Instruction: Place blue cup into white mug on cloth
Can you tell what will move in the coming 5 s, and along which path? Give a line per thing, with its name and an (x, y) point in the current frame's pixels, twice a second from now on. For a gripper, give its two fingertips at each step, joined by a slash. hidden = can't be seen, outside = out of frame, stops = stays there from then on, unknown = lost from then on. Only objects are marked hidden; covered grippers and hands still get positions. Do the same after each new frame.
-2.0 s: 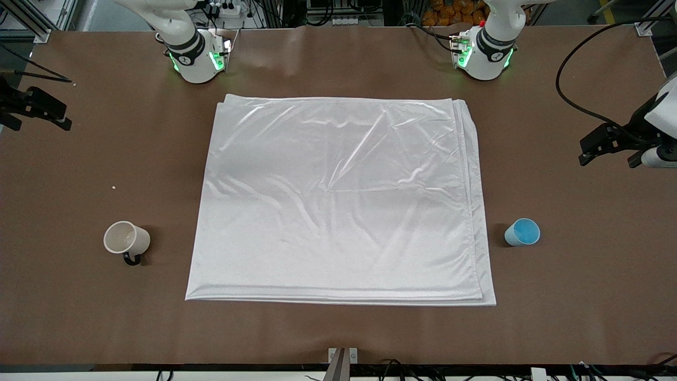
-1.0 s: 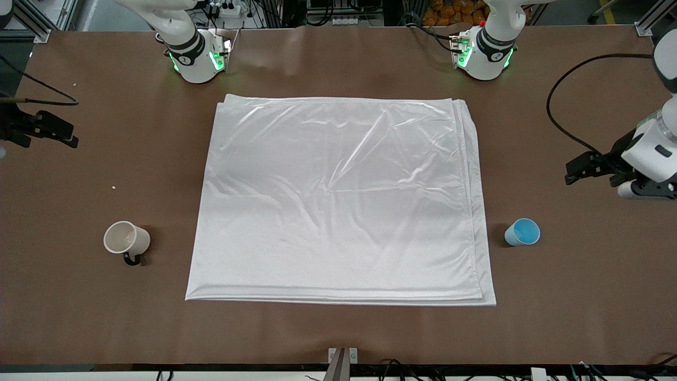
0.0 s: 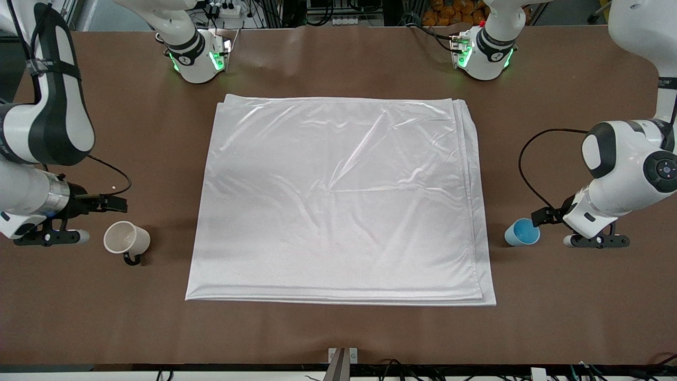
white mug with black handle: (127, 240) (127, 240) (127, 240) (127, 240) (127, 240) (129, 239) (137, 234) (170, 228) (233, 220) (278, 212) (309, 205)
blue cup: (523, 233) (523, 233) (523, 233) (523, 233) (523, 232) (524, 233) (524, 234) (525, 236) (525, 235) (517, 229) (505, 224)
robot's left gripper: (535, 224)/(567, 224) (528, 230)/(558, 230) (523, 231)/(551, 231) (528, 233)/(536, 233) (532, 234)/(533, 234) (532, 235)/(533, 234) (533, 236)/(534, 236) (535, 238)/(536, 238) (535, 238)/(536, 238) (527, 233)/(528, 233) (513, 227)/(515, 227)
robot's right gripper: (88, 210)/(124, 209) (110, 239)/(143, 230) (124, 254)/(154, 243) (115, 261)/(144, 248) (117, 262)/(145, 249) (130, 258)/(136, 255) (139, 252)/(145, 249) (162, 250)/(167, 249) (238, 238)/(244, 239) (275, 233)/(281, 235) (301, 224)/(307, 226)

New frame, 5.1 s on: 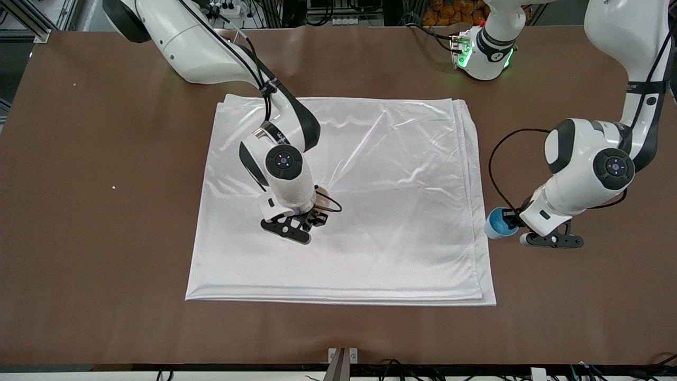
white mug with black handle: (314, 203) (332, 200) stops
blue cup: (501, 223) (480, 217) (465, 214) (427, 204) (389, 193) (353, 186) (337, 190) (333, 195) (334, 198) stops
robot's left gripper: (510, 227)/(512, 227) (489, 220)/(490, 220) (474, 218)/(475, 218) (448, 212)/(450, 212) (416, 201)/(417, 201) (363, 186)/(365, 186) (344, 185)/(346, 185) (342, 193)/(343, 193) (338, 195)/(348, 194) (321, 194)/(353, 190) (344, 180)/(379, 174)
robot's right gripper: (304, 222)/(310, 224) (322, 216)/(328, 218) (312, 218)/(330, 226) (240, 245)/(270, 251) (182, 241)/(215, 241) (151, 211)/(183, 208) (113, 166)/(149, 164) (66, 152)/(104, 148) (41, 138)/(83, 134) stops

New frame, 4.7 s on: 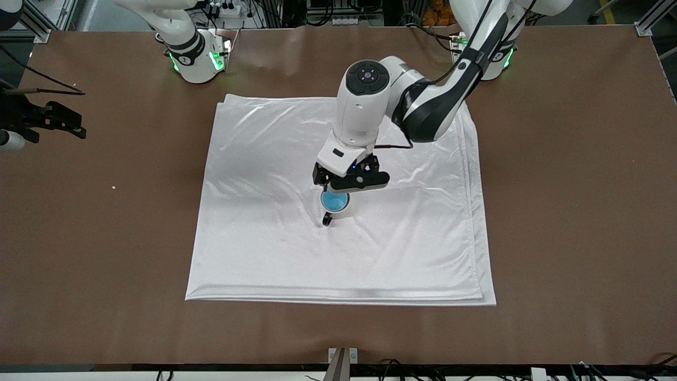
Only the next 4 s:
robot's left gripper: (325, 188)/(358, 184) (365, 172)/(402, 163) (416, 157)/(455, 145) (497, 159)/(542, 153) (549, 165)/(595, 160) (564, 162)/(610, 158) (575, 155)/(621, 152) stops

